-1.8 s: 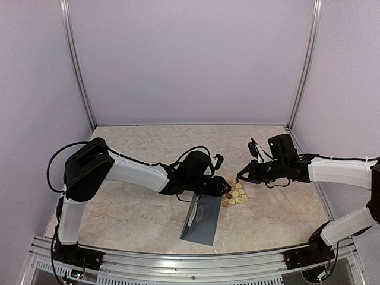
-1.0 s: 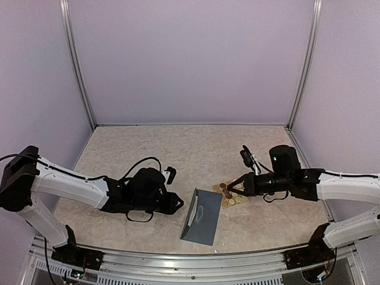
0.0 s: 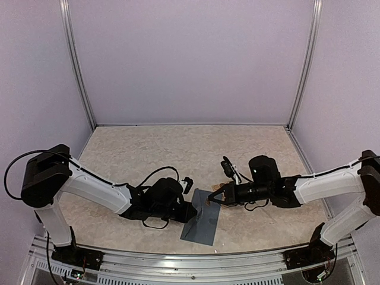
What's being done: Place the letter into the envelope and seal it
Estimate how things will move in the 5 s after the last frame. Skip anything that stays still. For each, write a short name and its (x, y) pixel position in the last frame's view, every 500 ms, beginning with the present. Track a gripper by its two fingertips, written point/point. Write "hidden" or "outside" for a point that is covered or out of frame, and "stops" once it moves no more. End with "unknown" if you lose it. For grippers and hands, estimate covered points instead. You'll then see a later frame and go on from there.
round bronze seal sticker: (208, 202) (206, 211) (206, 214) (206, 215) (206, 215) (206, 215) (206, 215) (207, 216) (207, 216) (207, 216) hidden
robot's left gripper: (194, 212)/(196, 213) (196, 215)/(198, 215) (196, 215)/(198, 215) (196, 215)/(198, 215) (197, 214)/(198, 215) (197, 214)/(198, 215) (200, 212)/(202, 212) (204, 213)/(206, 214) (206, 214)/(206, 214) (204, 213)/(205, 213) (198, 214)/(199, 214)
robot's right gripper: (209, 198)/(209, 198) (206, 208)/(206, 208) (206, 211)/(206, 211) (205, 212)/(206, 212) (206, 210)/(206, 210) (207, 211)/(207, 211) (207, 212)/(208, 212) (208, 212)/(208, 212) (208, 212)/(210, 212) (209, 209)/(210, 209) (204, 208)/(204, 208)

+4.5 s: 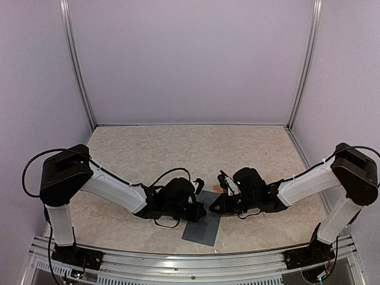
robot's left gripper: (205, 213)/(206, 213) (198, 213)/(199, 213) (199, 215)/(199, 215) (199, 215)/(199, 215) (198, 215)/(199, 215) (198, 215)/(199, 215) (198, 215)/(199, 215) (198, 215)/(199, 215) (198, 214)/(199, 214) (198, 214)/(199, 214) (195, 214)/(196, 214)
robot's right gripper: (209, 209)/(210, 209) (205, 208)/(205, 208) (203, 215)/(203, 215) (204, 215)/(204, 215) (212, 215)/(212, 215) (209, 209)/(209, 209) (205, 212)/(205, 212) (205, 215)/(205, 215) (207, 212)/(208, 212) (208, 211)/(209, 211) (213, 208)/(214, 208)

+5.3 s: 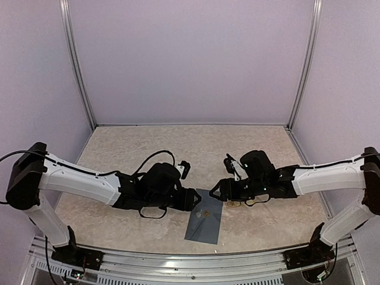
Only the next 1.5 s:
robot's left gripper: (186, 196)/(200, 199) (152, 154)/(170, 152) (76, 162)/(93, 154) (64, 166)/(83, 158)
robot's right gripper: (210, 193)/(222, 194) (227, 166)/(246, 165) (284, 153)/(302, 156) (289, 155)/(308, 158)

